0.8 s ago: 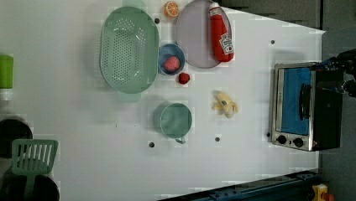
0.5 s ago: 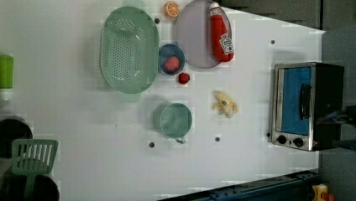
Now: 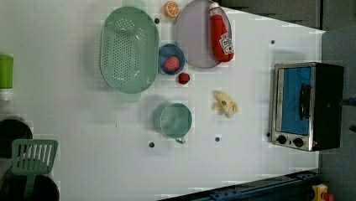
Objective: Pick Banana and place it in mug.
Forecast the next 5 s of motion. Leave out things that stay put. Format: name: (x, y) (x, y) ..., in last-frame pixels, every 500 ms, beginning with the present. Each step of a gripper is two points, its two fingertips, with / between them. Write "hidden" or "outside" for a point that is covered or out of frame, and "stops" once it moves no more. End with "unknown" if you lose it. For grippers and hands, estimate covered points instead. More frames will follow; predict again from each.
yellow peeled toy banana: (225, 104) (225, 104) (225, 104) (225, 104) (226, 105) (235, 107) (244, 110) (246, 112) (248, 113) (250, 115) (203, 120)
black robot gripper: (340, 103)/(350, 128) (263, 101)/(279, 115) (242, 103)/(251, 111) (224, 106)/(229, 108) (219, 108)/(224, 109) (230, 110)/(234, 111) (240, 112)/(244, 114) (242, 114)/(246, 116) (243, 115)/(247, 117) (244, 117)/(248, 119) (198, 123)/(203, 125)

